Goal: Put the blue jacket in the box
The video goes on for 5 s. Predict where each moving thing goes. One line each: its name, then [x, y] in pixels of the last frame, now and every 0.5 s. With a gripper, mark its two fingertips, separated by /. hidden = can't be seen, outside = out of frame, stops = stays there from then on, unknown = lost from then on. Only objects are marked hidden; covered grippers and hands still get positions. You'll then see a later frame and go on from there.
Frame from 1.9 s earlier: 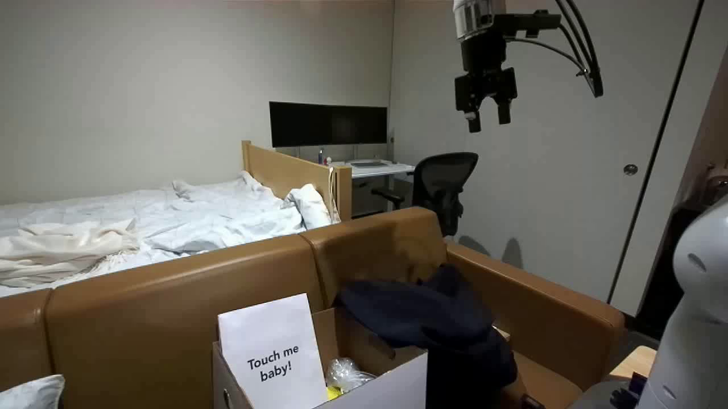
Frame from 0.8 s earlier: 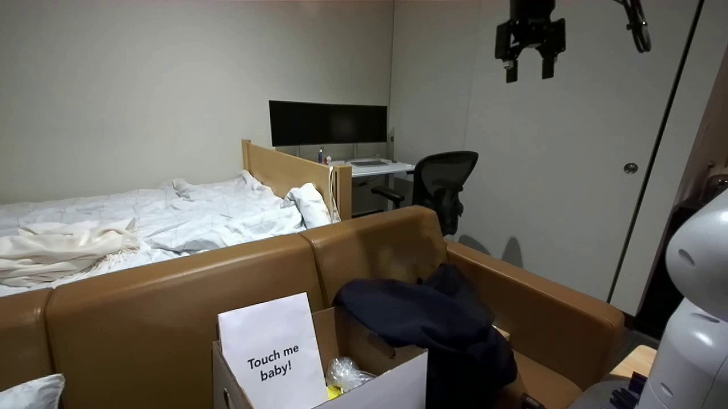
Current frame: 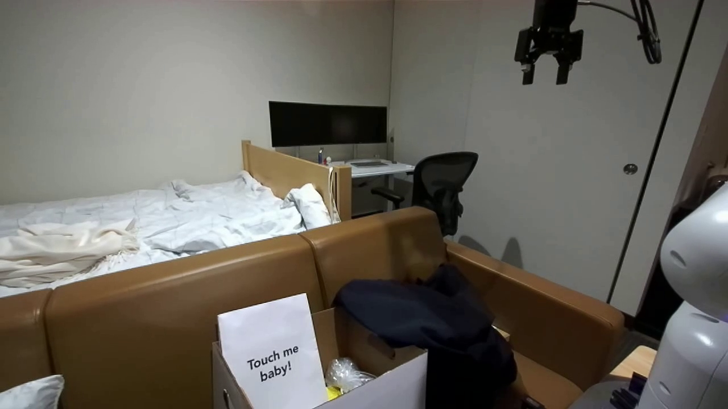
gripper: [561, 85]/[530, 85] [562, 85]/[530, 85] [518, 112]/[488, 110] [469, 175]/[443, 177] [464, 182]/[439, 185] [444, 241]/[421, 249] [429, 290]/[407, 300] [421, 304]/[400, 315] [419, 307]/[401, 315] [414, 311]/[407, 315] [409, 303]/[408, 303]

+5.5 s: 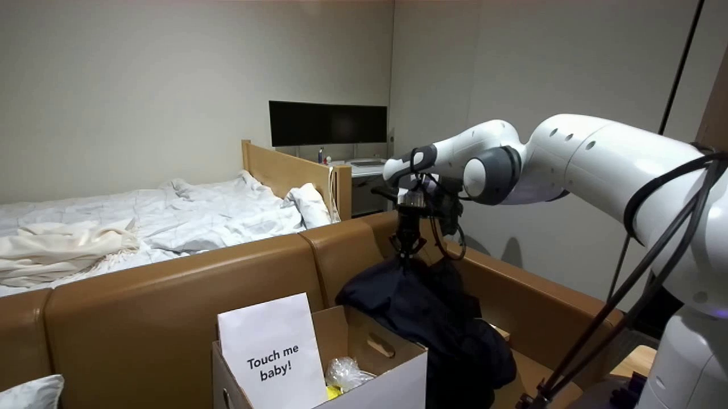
dark blue jacket: [430, 316] [424, 300] [423, 284] [422, 284] [405, 245] [387, 202] [369, 160] [339, 110] [315, 93] [297, 126] [280, 158]
gripper: [407, 267]/[406, 267] [413, 231]/[412, 231] [419, 193]/[418, 193] [416, 193]/[415, 193] [396, 141]/[395, 141] [377, 74]/[376, 74] [360, 36]/[359, 36] outside outside outside outside

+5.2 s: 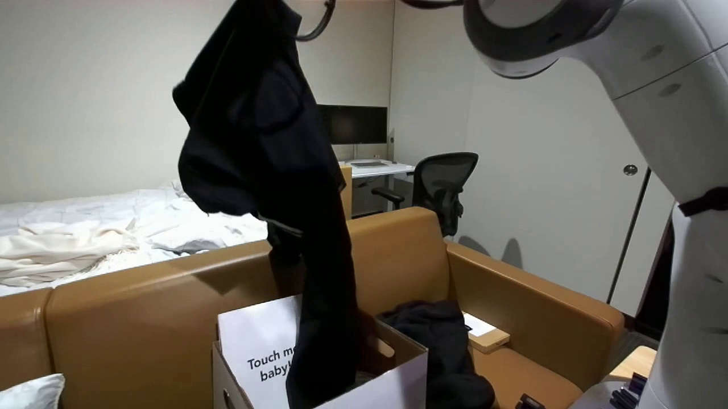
dark blue jacket: [273, 170] [267, 252] [275, 266] [268, 306] [272, 318] [277, 329] [280, 338] stops
gripper: [259, 12]/[258, 12] [252, 128]/[251, 128] [261, 145]/[260, 145] [242, 221]/[240, 220] [255, 242]/[253, 242] [290, 286]/[289, 286] [304, 326]/[303, 326] [304, 333]/[304, 333] [308, 340]/[305, 338] [314, 321]/[310, 312] [310, 282]/[307, 265]

